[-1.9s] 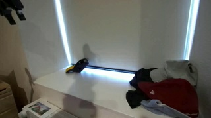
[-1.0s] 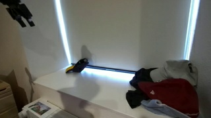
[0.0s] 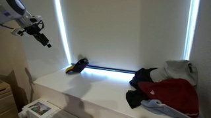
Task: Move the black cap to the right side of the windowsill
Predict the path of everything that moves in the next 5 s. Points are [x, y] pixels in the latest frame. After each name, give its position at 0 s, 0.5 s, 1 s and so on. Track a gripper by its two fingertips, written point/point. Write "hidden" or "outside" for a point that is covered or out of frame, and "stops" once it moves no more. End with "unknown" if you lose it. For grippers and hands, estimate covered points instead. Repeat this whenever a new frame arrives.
gripper: [50, 47]/[45, 45] [60, 40]/[57, 36] [64, 55]/[62, 52] [66, 55]/[65, 52] [69, 64]/[69, 61] [70, 64]/[70, 61] [76, 69]/[76, 65] [77, 69]/[78, 64] [78, 69]/[79, 64] [78, 72]/[79, 67] [78, 72]/[79, 67]

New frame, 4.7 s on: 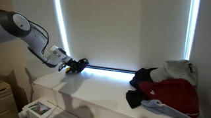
black cap with yellow patch: [78, 66] [78, 66] [78, 66] [78, 66] [79, 65] [82, 60] [85, 56] [90, 48] [103, 40] [119, 34] [138, 29]
gripper: [78, 73]/[79, 68] [77, 68]/[77, 63] [76, 69]/[76, 64] [76, 69]/[76, 64] [77, 69]/[77, 67] [78, 68]/[78, 68] [82, 62]/[82, 62] [88, 45]/[89, 45] [103, 38]/[103, 38] [119, 31]/[119, 31] [134, 26]/[135, 25]

